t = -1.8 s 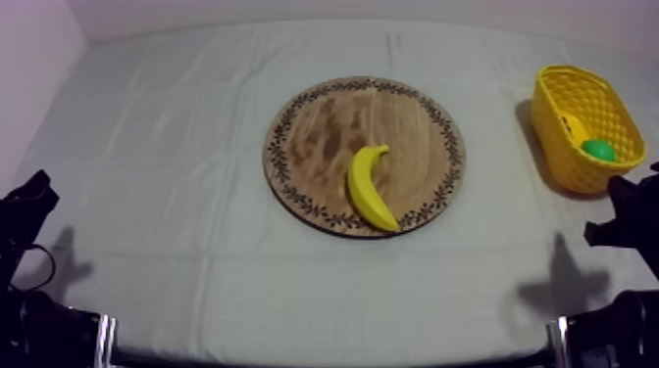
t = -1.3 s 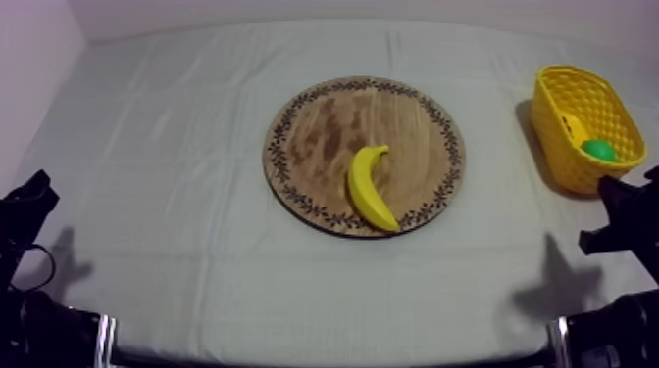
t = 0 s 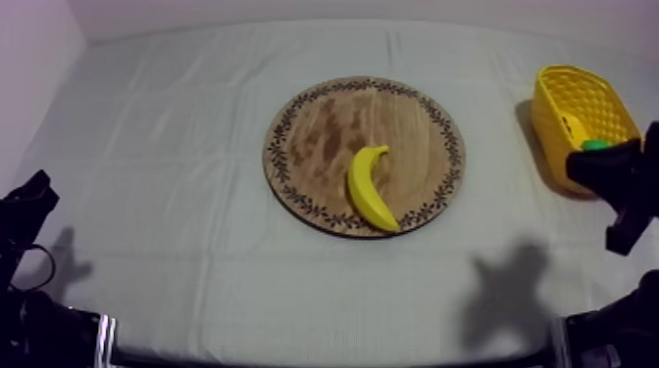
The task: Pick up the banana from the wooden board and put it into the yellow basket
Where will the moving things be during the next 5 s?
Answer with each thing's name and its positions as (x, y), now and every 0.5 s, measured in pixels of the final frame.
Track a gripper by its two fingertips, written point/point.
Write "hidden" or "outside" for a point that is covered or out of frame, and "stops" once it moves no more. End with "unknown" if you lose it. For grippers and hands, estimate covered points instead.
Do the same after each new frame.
yellow banana: (369, 188) (369, 188) (369, 188) (369, 188) (369, 188) (369, 188) (369, 187) (370, 185) (383, 167) (413, 139) (499, 93)
robot's right gripper: (572, 158)/(572, 158) (535, 62)/(536, 62) (448, 72)/(453, 70) (384, 115)/(436, 98) (358, 172)/(426, 144) (342, 188)/(405, 163) (346, 189)/(394, 171) (355, 189)/(382, 179) (355, 174)/(382, 164) (386, 140)/(414, 128) (482, 84)/(509, 73)

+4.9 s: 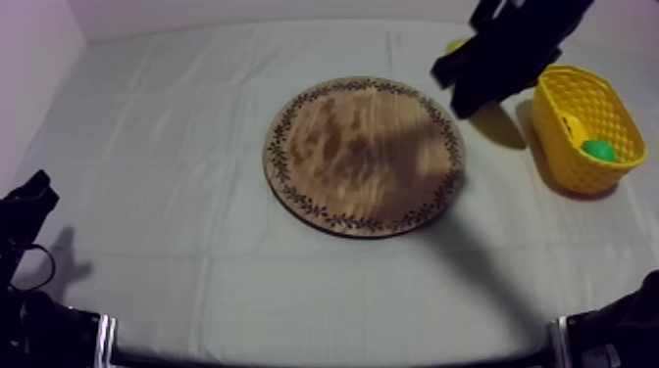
yellow banana: (482, 99) (566, 70) (614, 62) (608, 85) (602, 108) (595, 123) (587, 134) stops
robot's right gripper: (458, 103)/(485, 90) (556, 50)/(580, 43) (625, 54)/(646, 52) (628, 75)/(650, 75) (594, 99)/(617, 99) (570, 116)/(605, 116) (567, 107)/(615, 107) (609, 81)/(649, 85) (643, 108)/outside (648, 135)/(650, 135) (625, 179)/(625, 179)

